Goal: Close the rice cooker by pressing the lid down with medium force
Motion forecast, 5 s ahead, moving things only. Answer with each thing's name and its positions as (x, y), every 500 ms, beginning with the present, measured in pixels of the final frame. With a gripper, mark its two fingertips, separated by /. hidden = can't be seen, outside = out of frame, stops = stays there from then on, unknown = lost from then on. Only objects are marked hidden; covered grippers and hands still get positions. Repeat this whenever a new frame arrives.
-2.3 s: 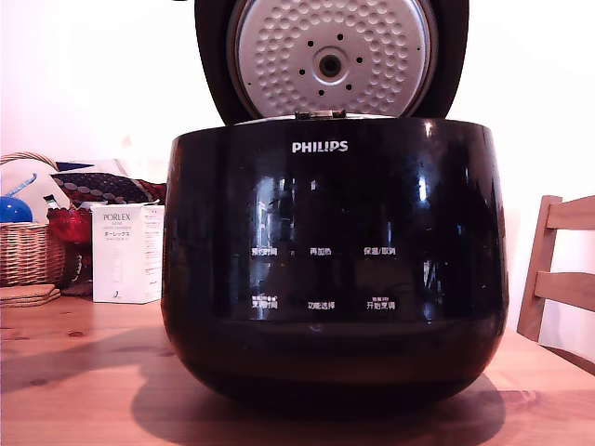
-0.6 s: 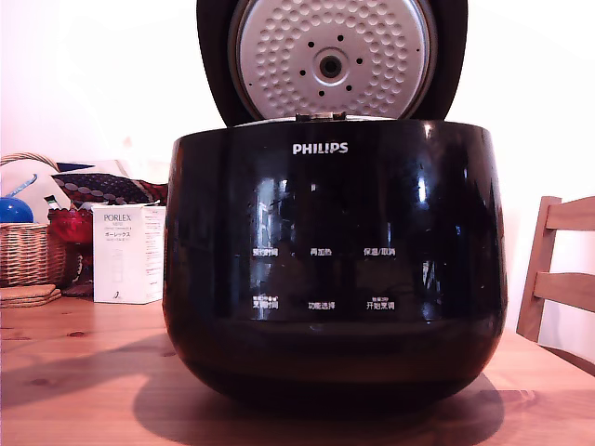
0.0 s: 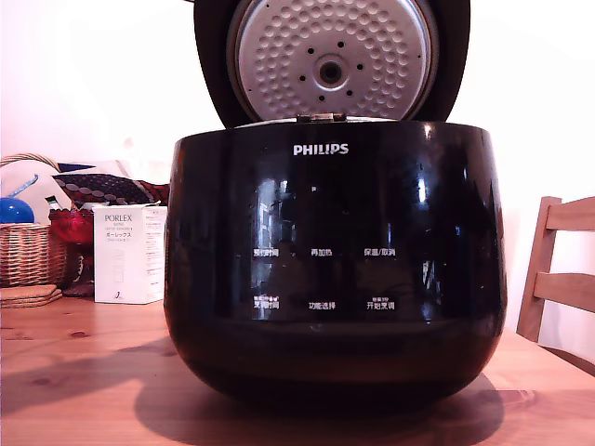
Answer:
black rice cooker lid: (332, 58) (332, 60) (332, 65) (333, 71) (334, 77) (334, 81) (334, 86) (334, 87) stops
black robot gripper: outside outside (271, 48)/(281, 45) (262, 56)/(271, 52) (253, 63)/(264, 58) (251, 66)/(263, 60) (249, 68)/(261, 63) (255, 68)/(269, 62) (263, 66)/(279, 62) (266, 68)/(283, 63) (268, 71)/(286, 65)

